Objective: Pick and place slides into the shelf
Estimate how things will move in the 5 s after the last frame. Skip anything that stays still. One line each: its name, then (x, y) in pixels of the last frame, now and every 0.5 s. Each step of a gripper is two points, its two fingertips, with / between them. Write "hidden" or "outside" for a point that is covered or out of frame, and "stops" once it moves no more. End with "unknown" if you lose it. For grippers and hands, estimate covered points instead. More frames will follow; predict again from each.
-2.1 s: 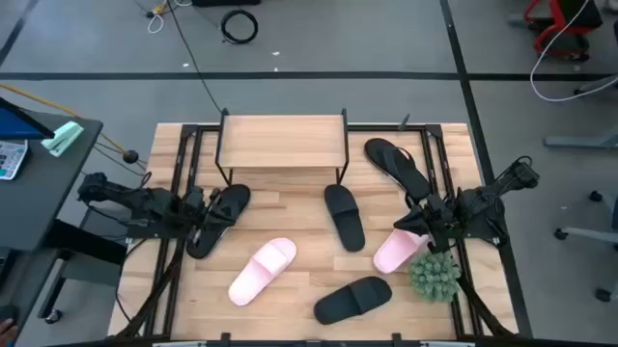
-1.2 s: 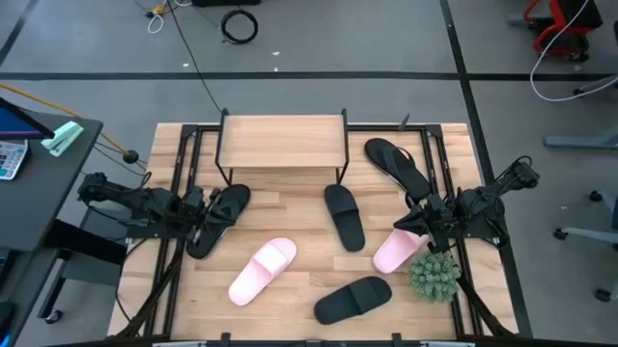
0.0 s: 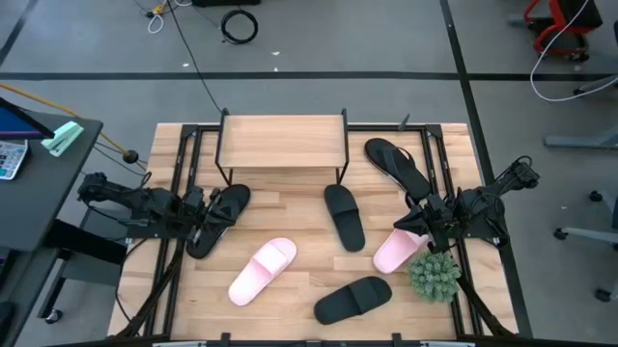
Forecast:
black slide sandal: (345, 218) (345, 218) (345, 218) (345, 218) (345, 218) (345, 218) (345, 218) (345, 218) (345, 218) (342, 215) (331, 215)
robot's left gripper: (235, 223)/(234, 225) (235, 223)/(234, 224) (234, 221)/(233, 223) (237, 210)/(236, 212) (238, 196)/(238, 204) (238, 195)/(237, 203) (231, 178)/(232, 186) (230, 173)/(230, 181) (230, 174)/(230, 181) (233, 177)/(233, 183) (233, 177)/(233, 183)
robot's right gripper: (395, 226)/(394, 225) (395, 227)/(394, 225) (395, 226)/(394, 225) (395, 226)/(394, 225) (398, 224)/(397, 222) (388, 200)/(390, 193) (375, 211)/(376, 198) (350, 218)/(350, 206) (342, 206)/(343, 194) (341, 205)/(341, 200) (327, 210)/(327, 209)

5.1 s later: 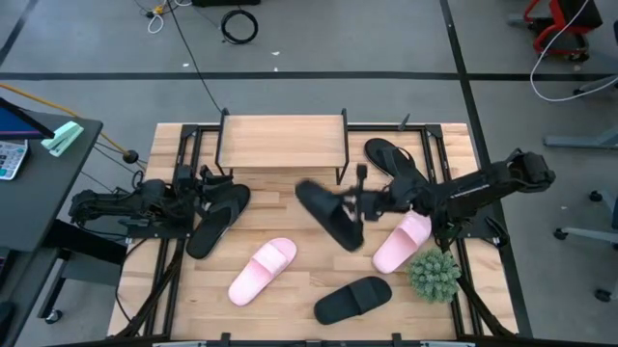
black slide sandal: (329, 215) (314, 156) (323, 136) (329, 136) stops
robot's left gripper: (233, 177)/(233, 182) (230, 175)/(229, 180) (234, 178)/(233, 182) (234, 179)/(234, 183) (235, 179)/(234, 183) (238, 185)/(237, 188) (233, 190)/(232, 195) (243, 184)/(243, 190) (273, 219)/(271, 223) (301, 251)/(298, 256) (309, 255)/(307, 261)
robot's right gripper: (326, 195)/(326, 194) (310, 120)/(310, 119) (323, 117)/(324, 116) (330, 122)/(332, 119) (328, 128)/(332, 118) (344, 210)/(345, 201) (369, 277)/(367, 268) (358, 261)/(360, 253) (358, 278)/(363, 272) (372, 297)/(377, 291) (369, 295)/(374, 289)

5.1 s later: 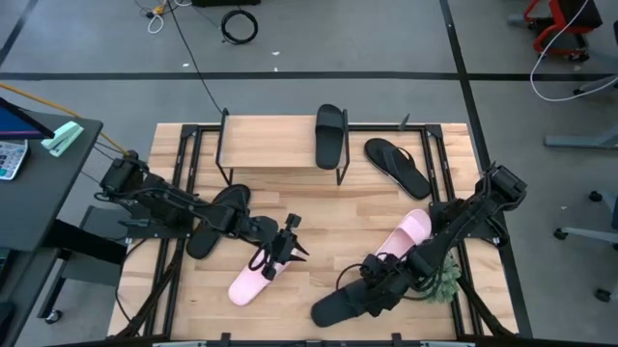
black slide sandal: (349, 302) (342, 305) (346, 303) (349, 303) (339, 303) (331, 303) (328, 304) (324, 270) (323, 241) (323, 227) (321, 228)
robot's left gripper: (309, 255)/(306, 261) (308, 256)/(306, 261) (307, 257)/(305, 262) (306, 257)/(304, 262) (306, 257)/(304, 262) (304, 265)/(301, 270) (303, 267)/(301, 272) (304, 273)/(300, 278) (315, 247)/(311, 256) (325, 226)/(321, 235) (326, 224)/(325, 226)
robot's right gripper: (363, 295)/(367, 288) (346, 286)/(349, 280) (363, 298)/(367, 292) (367, 303)/(372, 298) (354, 296)/(359, 292) (344, 290)/(347, 286) (343, 288)/(343, 287) (335, 267)/(335, 267) (338, 236)/(338, 236) (334, 227)/(334, 227) (333, 226)/(333, 226)

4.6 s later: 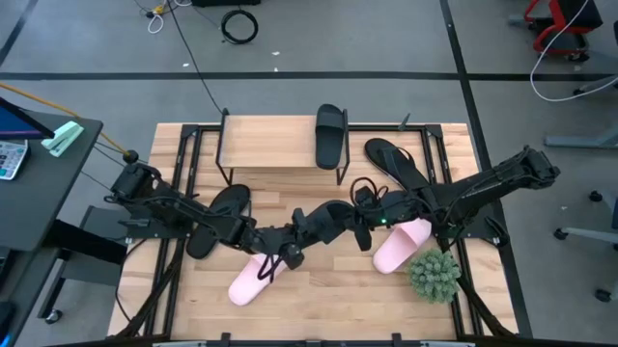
black slide sandal: (323, 225) (321, 229) (311, 187) (301, 146) (297, 128) (300, 136) (303, 144) stops
robot's left gripper: (325, 223)/(321, 232) (325, 223)/(325, 224) (305, 189)/(305, 189) (298, 121)/(298, 121) (289, 110)/(290, 111) (298, 124)/(299, 126) (303, 126)/(305, 130) (305, 124)/(310, 135) (309, 146)/(312, 160) (269, 227)/(267, 240) (256, 256)/(253, 271)
robot's right gripper: (333, 226)/(333, 226) (333, 225)/(333, 223) (342, 219)/(343, 212) (344, 216)/(345, 209) (346, 218)/(347, 211) (346, 218)/(347, 210) (346, 218)/(347, 210) (346, 218)/(347, 210) (346, 218)/(347, 210) (346, 218)/(347, 211) (343, 229)/(345, 222)

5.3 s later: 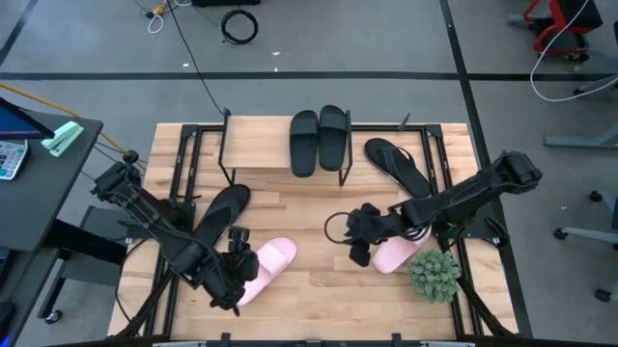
pink slide sandal: (403, 241) (403, 241) (403, 241) (403, 240) (402, 235) (390, 223) (348, 201) (306, 179) (287, 163) (282, 151) (277, 138)
robot's left gripper: (256, 255)/(254, 269) (256, 256)/(254, 269) (256, 257)/(254, 268) (256, 257)/(255, 268) (256, 257)/(255, 267) (256, 257)/(255, 267) (255, 257)/(254, 265) (231, 224)/(232, 227) (233, 212)/(233, 215) (234, 209)/(234, 211) (230, 215)/(231, 218)
robot's right gripper: (343, 243)/(345, 237) (389, 248)/(394, 243) (410, 234)/(414, 229) (409, 232)/(414, 226) (412, 226)/(413, 224) (396, 217)/(396, 216) (346, 227)/(346, 226) (304, 178)/(304, 177) (288, 131)/(288, 130) (270, 127)/(270, 127) (282, 121)/(282, 121)

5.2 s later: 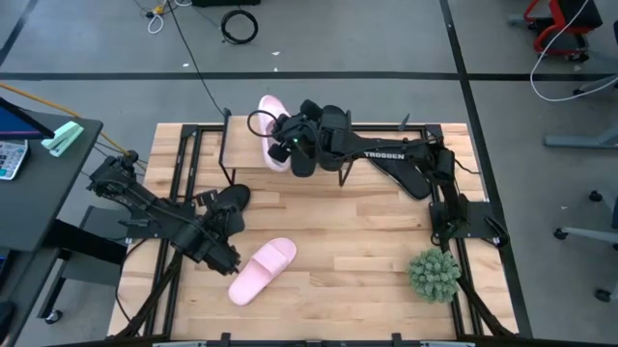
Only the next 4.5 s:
robot's left gripper: (230, 217)/(230, 218) (230, 217)/(230, 219) (230, 217)/(230, 219) (233, 210)/(234, 210) (235, 157)/(235, 157) (249, 132)/(249, 132) (240, 135)/(240, 135) (254, 143)/(254, 143) (263, 147)/(263, 147) (251, 164)/(251, 164)
robot's right gripper: (282, 119)/(282, 119) (278, 121)/(281, 118) (275, 125)/(278, 120) (265, 147)/(265, 147) (309, 159)/(310, 159) (347, 173)/(348, 172) (352, 189)/(353, 188) (352, 195)/(352, 194) (351, 186)/(352, 185) (352, 181)/(352, 180)

